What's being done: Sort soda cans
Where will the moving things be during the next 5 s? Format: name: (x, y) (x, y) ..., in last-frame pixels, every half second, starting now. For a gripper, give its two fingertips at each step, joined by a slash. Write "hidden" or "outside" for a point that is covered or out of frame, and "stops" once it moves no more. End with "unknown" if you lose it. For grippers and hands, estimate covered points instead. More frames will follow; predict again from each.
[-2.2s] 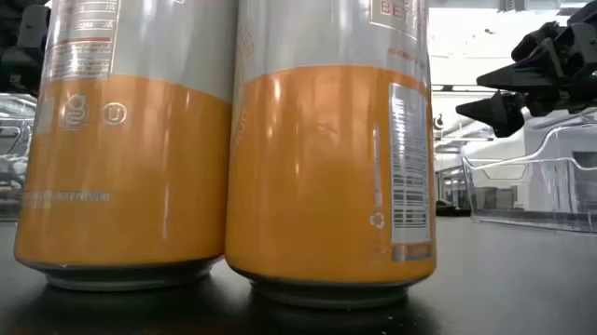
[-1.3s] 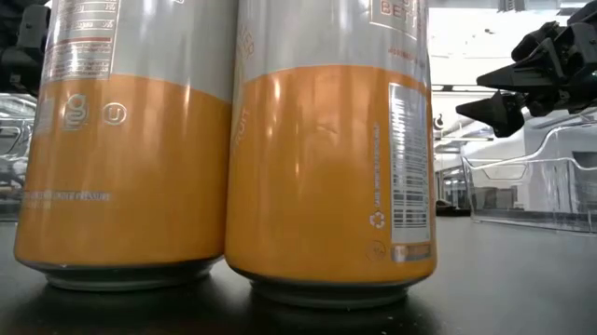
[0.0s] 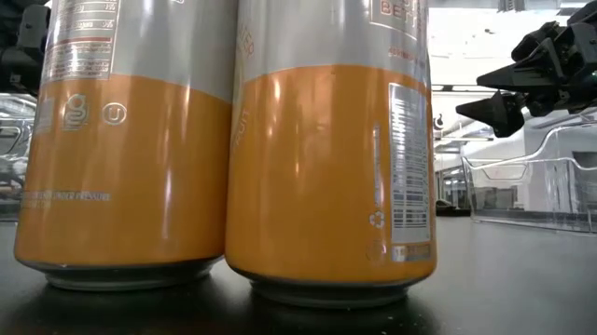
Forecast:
robot's left gripper: (159, 88)/(143, 63) (159, 88)/(143, 62) (159, 87)/(143, 61) (156, 94)/(142, 48) (160, 97)/(155, 56) (149, 83)/(150, 46) (125, 72)/(134, 50) (81, 100)/(96, 95) (80, 131)/(98, 131) (107, 153)/(124, 147) (113, 146)/(129, 141)

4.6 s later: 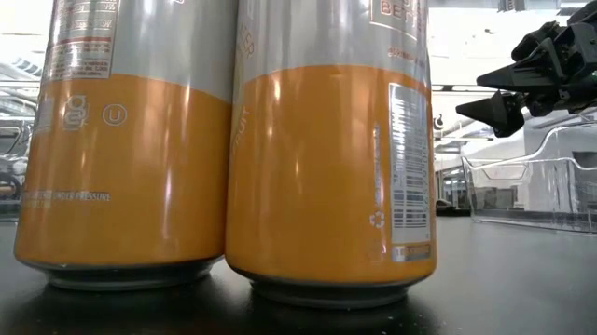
clear plastic bin: (23, 163) (23, 163) (23, 163) (29, 163) (51, 163) hidden hidden hidden hidden hidden hidden
robot's left gripper: (108, 153)/(125, 147) (104, 147)/(119, 142) (106, 143)/(115, 144) (116, 160)/(118, 161) (121, 171)/(122, 172) (133, 168)/(133, 168) (173, 141)/(173, 141) (179, 166)/(179, 166) (200, 161)/(199, 160) (195, 168)/(194, 168) (197, 168)/(197, 168)

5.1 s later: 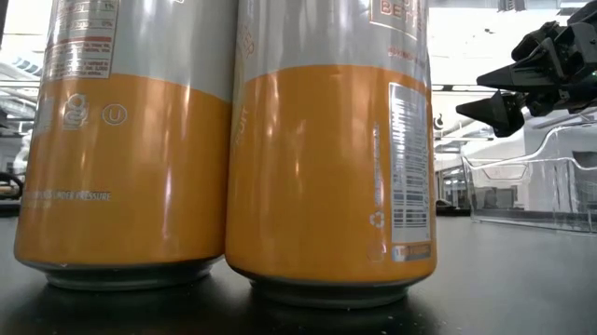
robot's left gripper: (198, 168)/(197, 168) (197, 167)/(194, 166) (200, 130)/(197, 127) (196, 93)/(198, 89) (204, 77)/(209, 72) (252, 86)/(258, 80) (286, 111)/(290, 106) (272, 121)/(277, 117) (266, 142)/(273, 139) (267, 157)/(275, 155) (267, 158)/(275, 156)

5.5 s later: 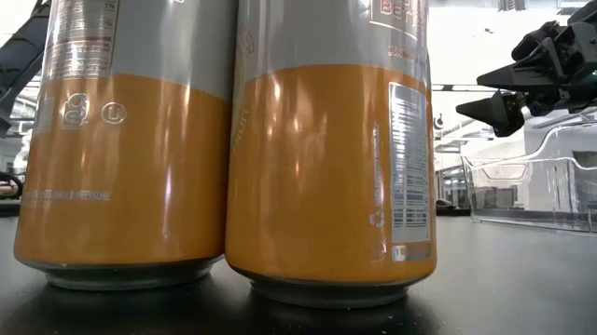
robot's left gripper: (264, 171)/(272, 169) (266, 179)/(274, 177) (275, 176)/(275, 176) (299, 162)/(299, 162) (296, 158)/(296, 158) (271, 158)/(273, 158) (270, 158)/(274, 158) (264, 139)/(280, 136) (285, 79)/(297, 71) (260, 47)/(269, 37) (205, 60)/(209, 54)
robot's right gripper: (477, 79)/(457, 107) (477, 79)/(457, 107) (477, 79)/(457, 107) (477, 79)/(457, 107) (477, 79)/(457, 107) (477, 79)/(457, 107) (477, 79)/(457, 107) (477, 79)/(457, 107) (477, 79)/(457, 107) (477, 79)/(457, 107) (475, 63)/(456, 98)

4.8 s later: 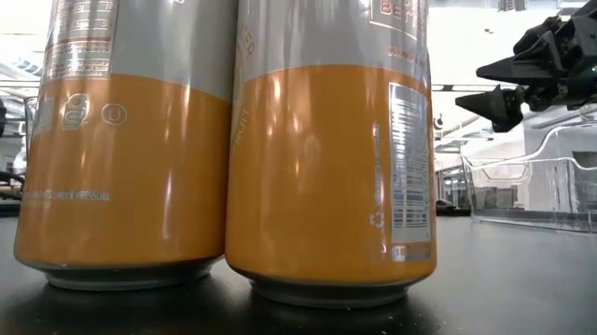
clear plastic bin: (546, 179) (546, 179) (546, 179) (546, 179) (546, 179) (546, 179) (539, 179) (530, 179) (512, 178) (480, 176) (460, 171)
robot's left gripper: (202, 59)/(207, 53) (206, 59)/(208, 53) (216, 54)/(218, 49) (240, 65)/(241, 58) (197, 71)/(197, 62) (157, 72)/(154, 62) (143, 71)/(138, 61) (140, 67)/(136, 57) (140, 68)/(135, 58) (131, 77)/(126, 68) (130, 77)/(125, 67)
robot's right gripper: (476, 70)/(456, 99) (473, 57)/(455, 95) (465, 61)/(454, 103) (466, 24)/(453, 71) (411, 45)/(426, 75) (428, 84)/(454, 95) (459, 124)/(486, 129) (491, 169)/(503, 171) (415, 172)/(416, 173) (375, 167)/(375, 167) (352, 155)/(353, 155)

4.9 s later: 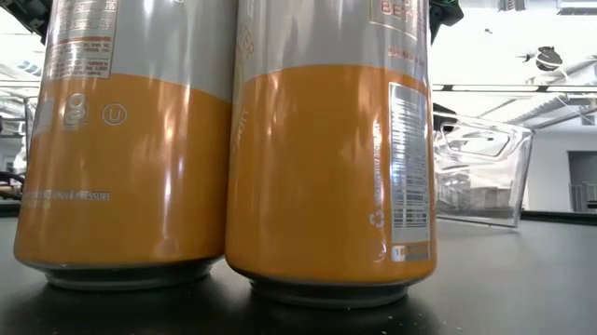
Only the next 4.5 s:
robot's left gripper: (131, 77)/(125, 67) (130, 76)/(125, 67) (130, 77)/(125, 67) (114, 90)/(110, 80) (119, 87)/(115, 77) (139, 62)/(134, 50) (155, 5)/outside (168, 7)/outside (134, 4)/outside (126, 8)/outside
robot's right gripper: (353, 155)/(353, 155) (351, 154)/(358, 157) (360, 107)/(370, 113) (423, 98)/(433, 102) (430, 86)/(438, 91) (444, 61)/(448, 68) (475, 20)/(473, 35) (491, 30)/(490, 46) (489, 24)/(489, 25) (565, 3)/(565, 3)

